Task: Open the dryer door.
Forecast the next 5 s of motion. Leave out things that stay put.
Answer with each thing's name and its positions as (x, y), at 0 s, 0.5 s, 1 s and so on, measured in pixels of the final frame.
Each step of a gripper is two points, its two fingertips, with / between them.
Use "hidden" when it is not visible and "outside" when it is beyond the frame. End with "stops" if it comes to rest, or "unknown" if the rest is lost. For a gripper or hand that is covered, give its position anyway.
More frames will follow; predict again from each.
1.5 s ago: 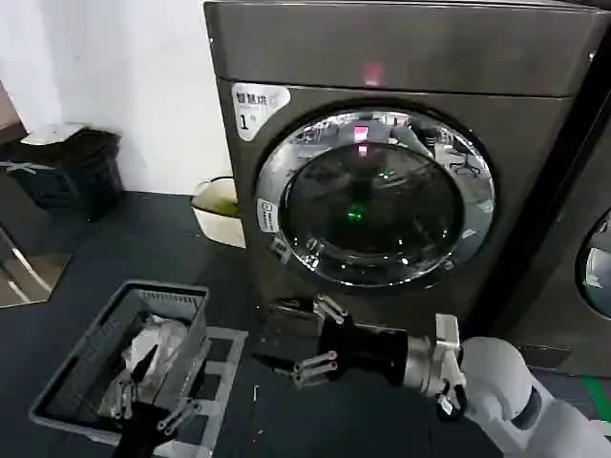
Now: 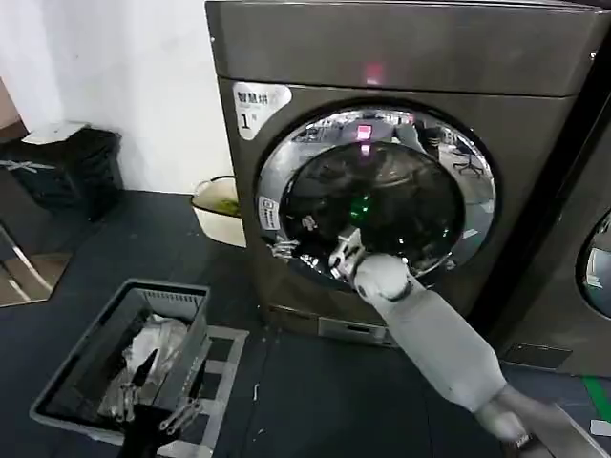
round glass dryer door: (375, 198) (373, 205) (377, 220) (388, 249) (403, 279) (445, 310) (505, 319) (545, 314) (575, 304) (584, 291) (584, 290)
left gripper: (157, 349)/(204, 368) (146, 331)/(189, 348) (158, 306)/(195, 322) (204, 272)/(234, 287) (259, 250)/(285, 268) (355, 277)/(381, 314) (437, 315)/(458, 362) (496, 309)/(526, 357) (530, 291)/(566, 332) (456, 254)/(491, 288) (340, 270)/(366, 303)
right gripper: (284, 216)/(263, 239) (277, 232)/(257, 263) (292, 260)/(277, 300) (340, 304)/(337, 354) (414, 330)/(416, 384) (555, 291)/(539, 326) outside outside outside outside outside

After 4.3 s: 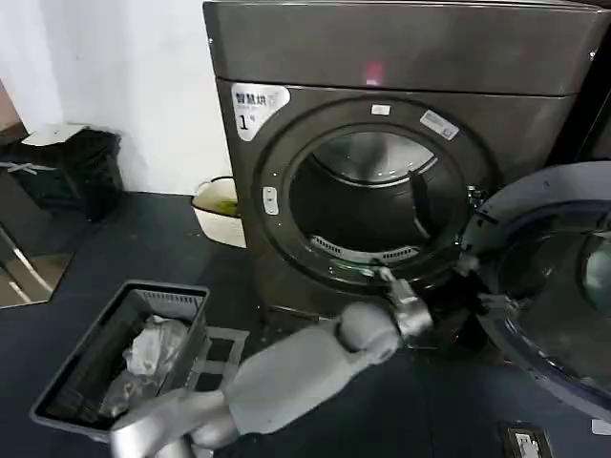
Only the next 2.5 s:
left gripper: (502, 254)/(539, 290) (386, 255)/(418, 284) (272, 292)/(288, 332) (158, 328)/(159, 380) (119, 346)/(114, 397) (106, 354)/(100, 404)

